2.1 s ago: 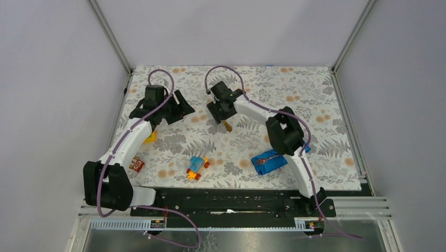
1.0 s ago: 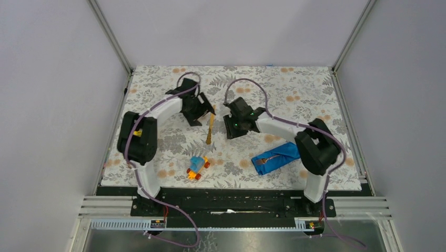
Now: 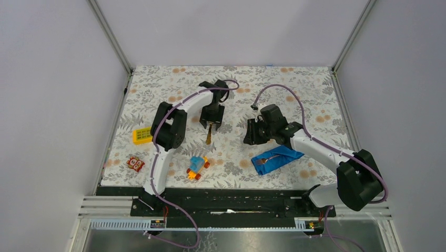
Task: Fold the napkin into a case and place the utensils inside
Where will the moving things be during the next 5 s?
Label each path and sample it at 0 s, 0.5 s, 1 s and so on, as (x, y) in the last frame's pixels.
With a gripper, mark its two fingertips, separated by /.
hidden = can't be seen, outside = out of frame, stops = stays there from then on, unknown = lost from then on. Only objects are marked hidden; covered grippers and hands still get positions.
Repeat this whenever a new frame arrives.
gold knife: (211, 125) (213, 127) (214, 129) (216, 129) (217, 130) (222, 131) (221, 135) (220, 139) (218, 133) (216, 127) (214, 122)
robot's left gripper: (206, 128)/(216, 130) (214, 130)/(214, 130) (214, 135)/(214, 135) (218, 135)/(218, 135) (216, 134)/(216, 134) (207, 126)/(222, 120) (204, 123)/(217, 123) (201, 123)/(214, 123) (201, 124)/(205, 116) (206, 116)/(206, 113) (208, 113)/(208, 113)
robot's right gripper: (244, 141)/(249, 140) (235, 143)/(247, 141) (227, 143)/(237, 144) (214, 142)/(220, 143) (217, 141)/(217, 141) (227, 139)/(227, 139) (229, 145)/(229, 145) (233, 148)/(233, 148) (231, 143)/(231, 143) (229, 140)/(229, 140) (229, 140)/(229, 140)

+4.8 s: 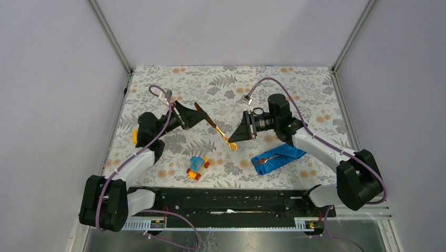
gold knife: (215, 126) (213, 115) (207, 106) (216, 111) (223, 139) (222, 150) (223, 153) (223, 154) (224, 155) stops
robot's left gripper: (207, 114)/(207, 113) (203, 103)/(203, 103) (195, 96)/(195, 96) (190, 102)/(194, 97) (190, 112)/(202, 118) (223, 143)/(229, 155) (223, 147)/(228, 158) (223, 149)/(225, 154) (224, 153)/(225, 156) stops
robot's right gripper: (229, 140)/(229, 140) (223, 126)/(226, 128) (225, 115)/(226, 116) (229, 116)/(229, 116) (241, 139)/(241, 139) (243, 148)/(243, 148) (243, 149)/(243, 149) (243, 149)/(243, 149) (243, 150)/(243, 150) (243, 151)/(243, 151) (242, 147)/(246, 146)

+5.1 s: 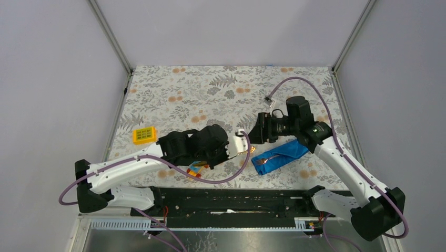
gold knife: (225, 157) (241, 167) (260, 169) (264, 169) (265, 166) (264, 166) stops
robot's left gripper: (225, 155)/(226, 158) (243, 167)/(244, 169) (260, 169)/(261, 171) (265, 168)/(267, 170) (267, 165)/(268, 167) (266, 165)/(267, 167) (260, 166)/(262, 167) (268, 162)/(268, 162) (261, 161)/(265, 165) (246, 173)/(252, 179) (244, 175)/(248, 180)
robot's right gripper: (244, 140)/(251, 139) (298, 112)/(320, 119) (313, 115)/(336, 121) (307, 119)/(329, 124) (305, 120)/(327, 125) (296, 121)/(317, 126) (284, 121)/(299, 131) (302, 122)/(317, 135) (294, 131)/(306, 140) stops

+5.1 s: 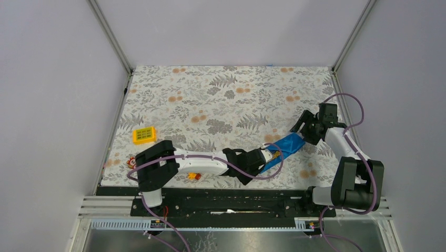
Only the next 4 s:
gold knife: (261, 166) (263, 166) (266, 164) (270, 161) (274, 158) (276, 157) stops
robot's left gripper: (244, 175)/(248, 180) (247, 176)/(249, 179) (247, 176)/(248, 179) (256, 169)/(258, 172) (260, 167)/(262, 170) (264, 164)/(266, 166) (264, 163)/(267, 167) (260, 137)/(267, 144) (202, 65)/(222, 78)
robot's right gripper: (291, 130)/(303, 138) (291, 131)/(301, 138) (291, 131)/(300, 138) (291, 134)/(298, 139) (291, 134)/(298, 139) (291, 135)/(298, 139) (289, 134)/(297, 140) (288, 108)/(306, 114) (311, 80)/(333, 81)

